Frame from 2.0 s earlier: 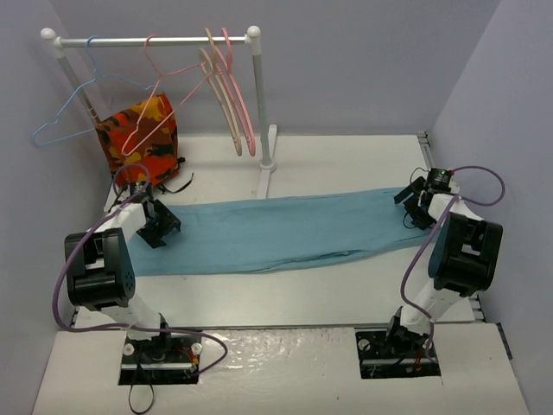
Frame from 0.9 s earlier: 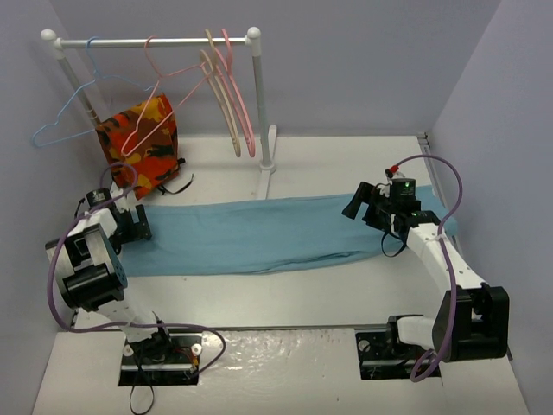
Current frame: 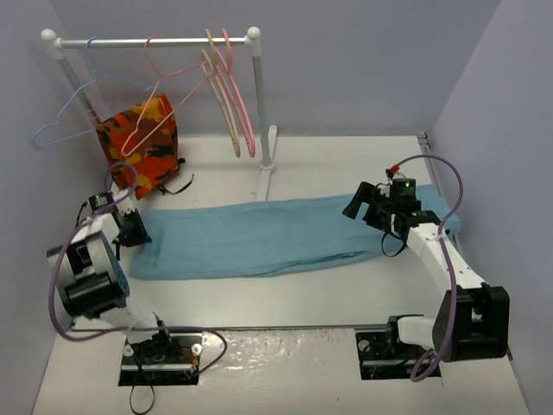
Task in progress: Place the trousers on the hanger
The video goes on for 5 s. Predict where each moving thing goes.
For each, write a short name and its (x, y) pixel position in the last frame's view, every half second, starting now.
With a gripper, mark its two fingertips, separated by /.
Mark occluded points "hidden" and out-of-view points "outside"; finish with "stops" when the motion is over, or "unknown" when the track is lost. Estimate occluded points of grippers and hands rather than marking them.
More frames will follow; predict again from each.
blue trousers: (286, 235) (258, 235) (260, 231) (261, 226) (271, 224) (280, 226) (288, 228) (292, 228) (293, 228) (291, 228) (286, 226)
robot's left gripper: (149, 240)/(150, 240) (113, 221)/(113, 220) (80, 196)/(81, 195) (209, 182)/(210, 182) (277, 166)/(277, 165) (310, 171)/(311, 171) (330, 184)/(331, 184) (336, 184)/(337, 184) stops
robot's right gripper: (343, 212)/(367, 222) (346, 203)/(370, 214) (347, 202)/(372, 213) (349, 195)/(374, 205) (354, 182)/(381, 192) (364, 183)/(392, 194) (368, 189)/(396, 200) (364, 208)/(392, 220) (352, 226)/(363, 230) (342, 236)/(342, 236) (334, 230)/(334, 230)

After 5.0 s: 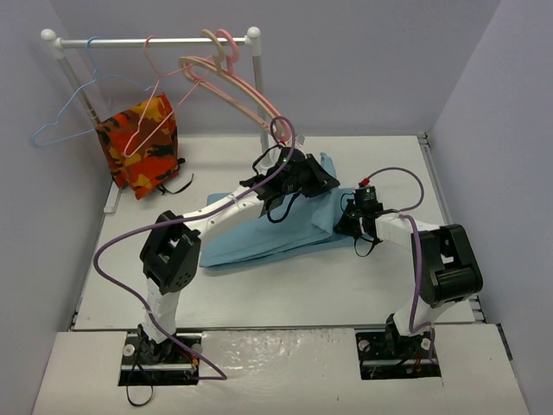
blue trousers: (286, 226) (286, 226) (287, 228) (287, 229) (288, 230) (288, 229) (302, 233) (300, 234) (298, 236) (297, 237) (302, 240)
pink plastic hanger: (240, 91) (242, 86) (246, 89) (232, 93) (225, 95) stops
beige plastic hanger: (232, 90) (232, 86) (226, 94) (217, 98) stops
robot's left gripper: (340, 185)/(341, 184) (340, 193)/(341, 192) (337, 198)/(347, 193) (302, 192)/(322, 189) (248, 233)/(268, 234) (248, 241)/(264, 242) (239, 246)/(254, 245) (232, 253)/(238, 252) (233, 267)/(235, 266) (226, 238)/(227, 237) (235, 244)/(236, 244)
robot's right gripper: (334, 230)/(334, 230) (334, 230)/(334, 230) (331, 229)/(334, 230) (338, 235)/(344, 238) (340, 204)/(354, 206) (312, 227)/(325, 227) (355, 238)/(363, 240) (333, 230)/(334, 230) (327, 240)/(327, 240) (254, 240)/(254, 240) (254, 269)/(254, 269)

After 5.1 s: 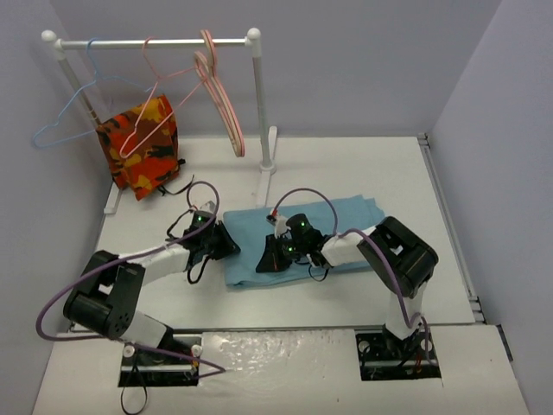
robot's left gripper: (239, 249)/(240, 248) (234, 224)/(235, 224) (239, 223)/(240, 223) (243, 217)/(243, 217) (202, 195)/(219, 191) (136, 128)/(170, 128) (129, 120)/(155, 119) (144, 119)/(159, 118) (152, 119)/(161, 118) (159, 118)/(159, 118) (152, 112)/(152, 112)
robot's right gripper: (257, 271)/(257, 271) (242, 265)/(242, 265) (232, 286)/(232, 286) (241, 281)/(241, 281) (253, 257)/(260, 251) (277, 237)/(299, 227) (283, 245)/(304, 235) (283, 246)/(305, 237) (282, 247)/(304, 238) stops

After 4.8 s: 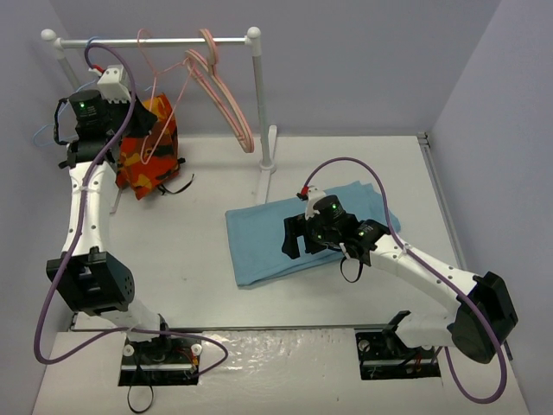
blue trousers: (307, 233) (307, 233) (307, 233) (307, 233) (317, 231) (323, 228) (329, 226) (330, 226) (319, 227) (307, 229) (303, 230)
pink wire hanger: (162, 99) (154, 106) (155, 139) (181, 203) (203, 228) (209, 228) (215, 228) (220, 228) (225, 229) (228, 232) (229, 235)
robot's left gripper: (156, 116)/(156, 116) (148, 116)/(148, 116) (146, 152)/(146, 152) (171, 222)/(171, 222) (198, 239)/(198, 239) (211, 248)/(211, 248) (212, 247)/(212, 247) (218, 248)/(218, 248) (223, 247)/(223, 247) (227, 246)/(227, 246) (229, 251)/(229, 251)
robot's right gripper: (283, 250)/(304, 241) (282, 250)/(304, 241) (277, 247)/(298, 239) (264, 245)/(277, 239) (283, 242)/(296, 241) (282, 241)/(295, 238) (249, 254)/(260, 249) (255, 249)/(255, 249) (250, 248)/(250, 248) (233, 237)/(233, 237) (223, 229)/(223, 229)

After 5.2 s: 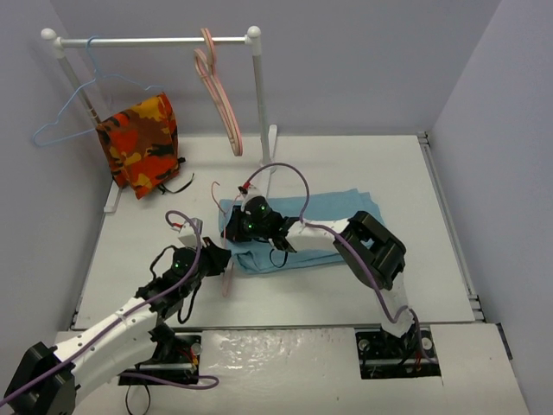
robot's left gripper: (231, 252)/(231, 252) (229, 255)/(229, 255) (231, 256)/(231, 256) (231, 257)/(231, 257) (234, 255)/(234, 255) (235, 254)/(235, 254) (236, 253)/(236, 253) (237, 253)/(237, 253) (238, 253)/(238, 253) (221, 245)/(238, 240) (211, 255)/(227, 245)
robot's right gripper: (221, 236)/(221, 236) (229, 228)/(236, 226) (240, 265)/(240, 265) (228, 275)/(228, 275) (235, 234)/(243, 227) (227, 213)/(239, 199) (215, 213)/(223, 203) (216, 214)/(219, 209) (221, 213)/(221, 212) (225, 213)/(226, 212) (227, 216)/(227, 215)

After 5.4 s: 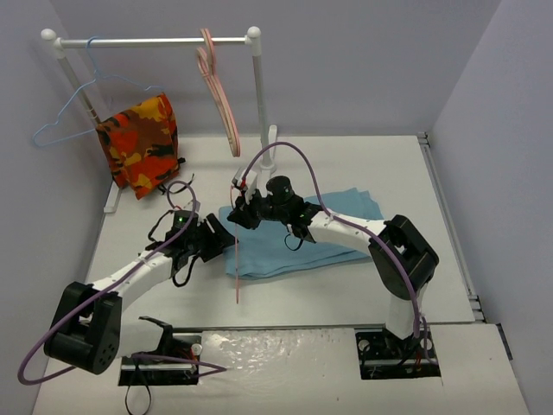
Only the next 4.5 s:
blue trousers: (303, 233) (295, 236) (286, 239) (278, 242) (276, 244) (274, 245) (272, 245) (271, 246) stops
pink wire hanger: (237, 239) (242, 237) (248, 236) (254, 234) (259, 241) (263, 244) (267, 244) stops
robot's left gripper: (227, 249)/(237, 242) (236, 252)/(236, 252) (223, 234)/(224, 234) (213, 244)/(214, 244) (208, 250)/(209, 249) (208, 253)/(208, 252) (206, 255)/(206, 255) (205, 257)/(205, 257) (204, 259)/(205, 259) (201, 263)/(202, 263)
robot's right gripper: (228, 217)/(228, 216) (227, 218)/(228, 217) (231, 216)/(231, 215) (241, 215)/(241, 214) (246, 212)/(246, 212) (256, 217)/(256, 217) (259, 216)/(259, 216) stops

